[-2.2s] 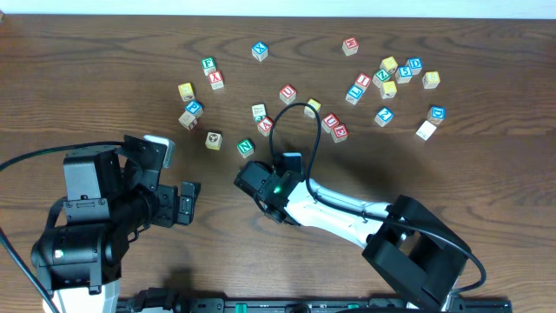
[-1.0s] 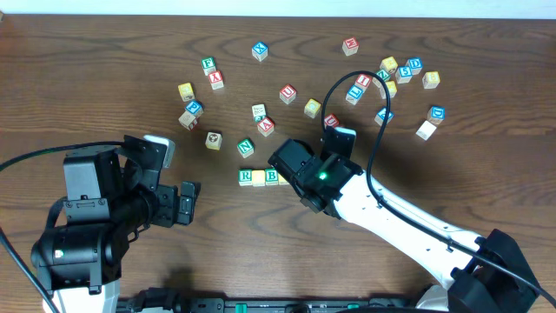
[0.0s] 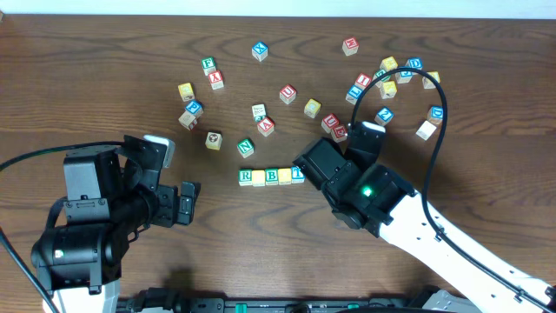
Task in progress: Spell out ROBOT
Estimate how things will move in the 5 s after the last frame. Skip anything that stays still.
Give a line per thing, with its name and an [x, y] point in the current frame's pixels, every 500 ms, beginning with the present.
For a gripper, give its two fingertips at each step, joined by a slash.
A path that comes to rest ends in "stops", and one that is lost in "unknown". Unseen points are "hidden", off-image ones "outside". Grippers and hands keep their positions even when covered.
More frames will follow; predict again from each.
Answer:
robot's right gripper: [352, 164]/[353, 164] [356, 166]/[356, 166] [361, 161]/[361, 161] [309, 133]/[310, 133] [293, 147]/[296, 146] [278, 130]/[281, 130] [263, 141]/[266, 140] [257, 147]/[258, 147] [253, 155]/[254, 155] [250, 164]/[250, 164] [250, 165]/[250, 165]

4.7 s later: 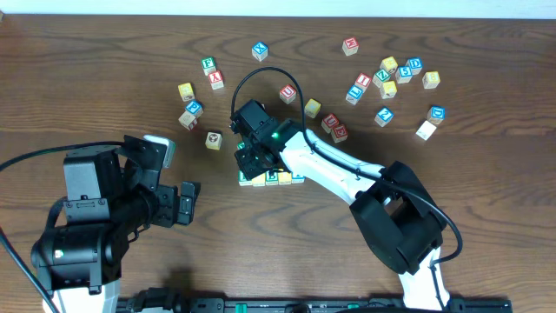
robot's right gripper: [250, 164]/[250, 164] [249, 165]/[249, 165] [246, 168]/[246, 168] [243, 163]/[243, 163] [237, 163]/[237, 163] [236, 170]/[236, 170] [237, 174]/[237, 174] stops

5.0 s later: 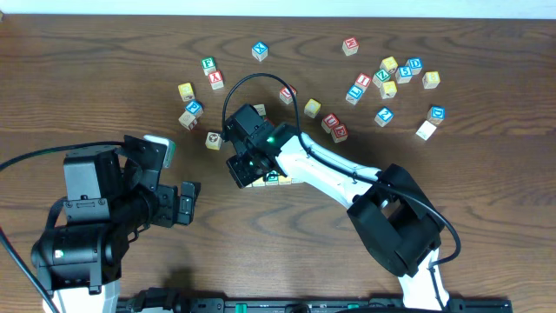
robot's right gripper: [239, 174]/[239, 174] [239, 174]/[239, 174] [239, 176]/[239, 176] [239, 176]/[239, 176] [236, 170]/[236, 170] [253, 137]/[254, 137] [294, 110]/[341, 101] [353, 100]/[413, 98] [365, 99]/[427, 100] stops

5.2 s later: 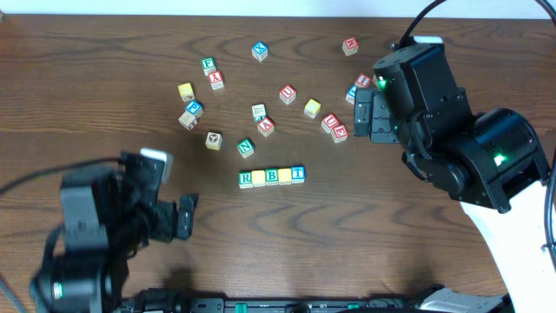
robot's left gripper: [147, 182]/[196, 194] [159, 169]/[209, 188] [159, 161]/[209, 179] [167, 171]/[211, 188] stops
robot's right gripper: [365, 99]/[427, 100] [365, 99]/[427, 100] [365, 99]/[427, 100] [365, 99]/[427, 100] [365, 99]/[427, 100] [365, 99]/[427, 100] [357, 62]/[418, 62] [388, 139]/[444, 128] [398, 169]/[449, 162] [389, 180]/[436, 175] [389, 180]/[435, 175]

